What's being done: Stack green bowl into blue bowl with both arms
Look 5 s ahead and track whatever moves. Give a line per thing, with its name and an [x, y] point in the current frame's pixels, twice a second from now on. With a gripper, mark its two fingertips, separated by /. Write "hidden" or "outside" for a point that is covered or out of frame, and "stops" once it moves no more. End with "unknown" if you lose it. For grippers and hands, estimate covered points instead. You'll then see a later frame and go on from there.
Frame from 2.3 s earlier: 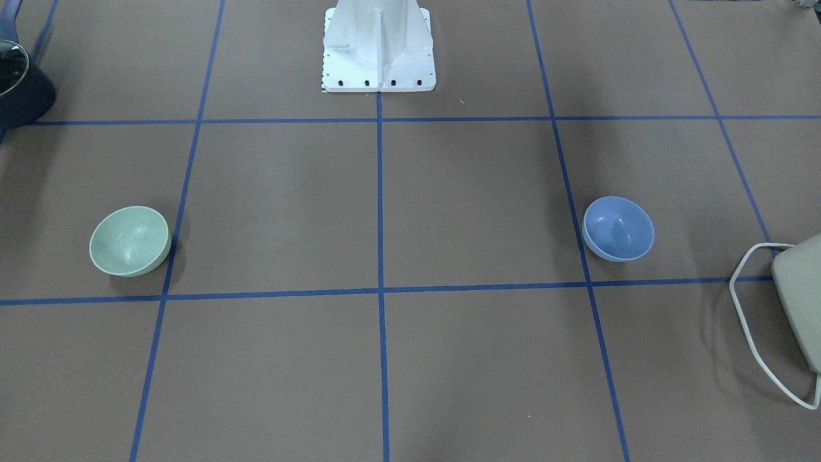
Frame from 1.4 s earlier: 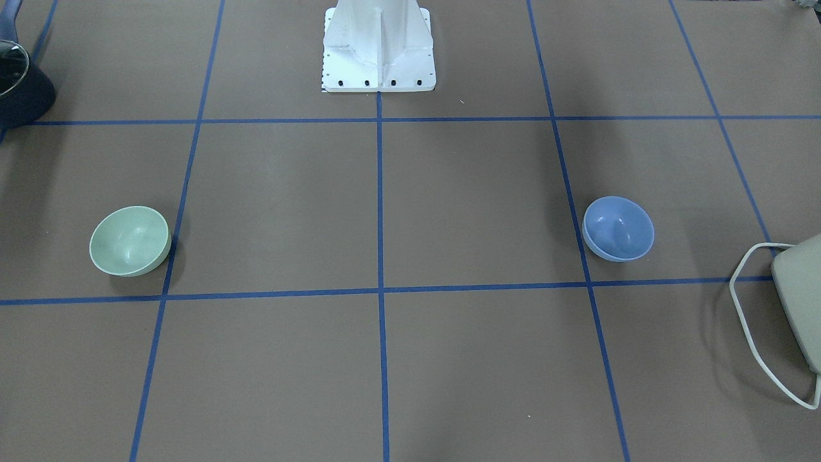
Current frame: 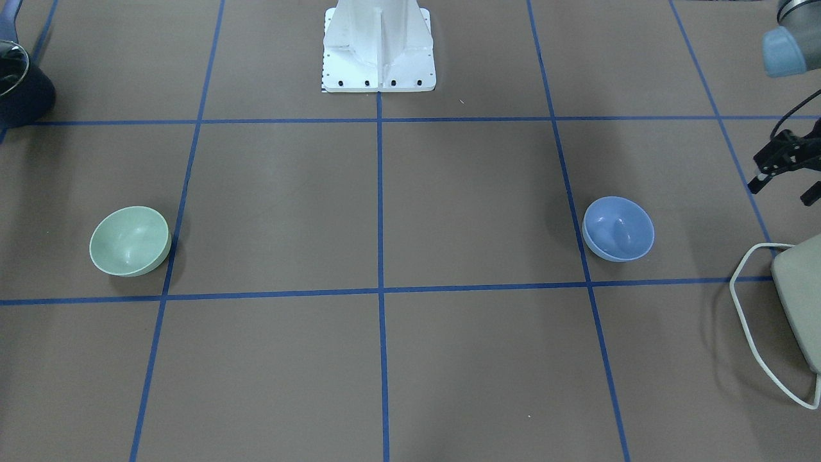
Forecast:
blue bowl: [618, 228] [618, 228] [619, 229] [581, 226] [511, 219] [440, 212] [398, 208] [381, 207] [375, 206] stops
robot's left gripper: [802, 203]/[753, 191] [707, 218]/[663, 214] [666, 239]/[639, 236] [641, 237]/[639, 237] [601, 226]/[599, 226] [481, 218]/[479, 217] [422, 216]/[420, 216] [412, 214]/[410, 214] [411, 212]/[407, 211] [421, 206]/[394, 203] [516, 174]/[465, 166]

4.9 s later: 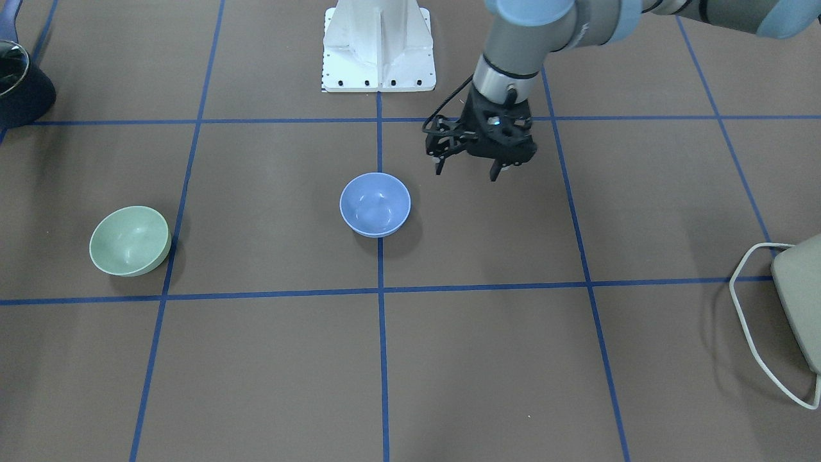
green bowl: [130, 241] [130, 241] [130, 241] [130, 241] [130, 241] [137, 240] [148, 237] [159, 235] [228, 222] [329, 205] [382, 196]
robot's left gripper: [490, 179]/[441, 173] [676, 172]/[618, 159] outside outside outside outside outside outside outside outside outside
robot's right gripper: outside [32, 200]/outside [88, 206]/[38, 208] [93, 212]/[42, 215] [115, 232]/[70, 236] [108, 243]/[82, 244] [96, 245]/[94, 245] [110, 239]/[108, 240] [194, 238]/[192, 238] [313, 209]/[311, 209] [351, 190]/[349, 190]

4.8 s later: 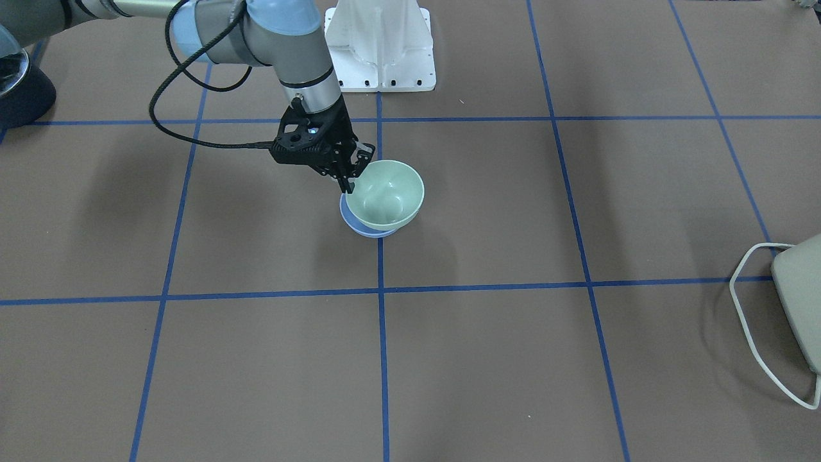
robot's right gripper: [349, 192]/[347, 192] [347, 190]/[345, 190] [343, 193]/[341, 193] [344, 195]/[342, 194] [345, 195]/[343, 195] [347, 196]/[343, 195] [354, 205]/[315, 203] [267, 243]/[213, 242] [84, 259]/[23, 262] outside outside

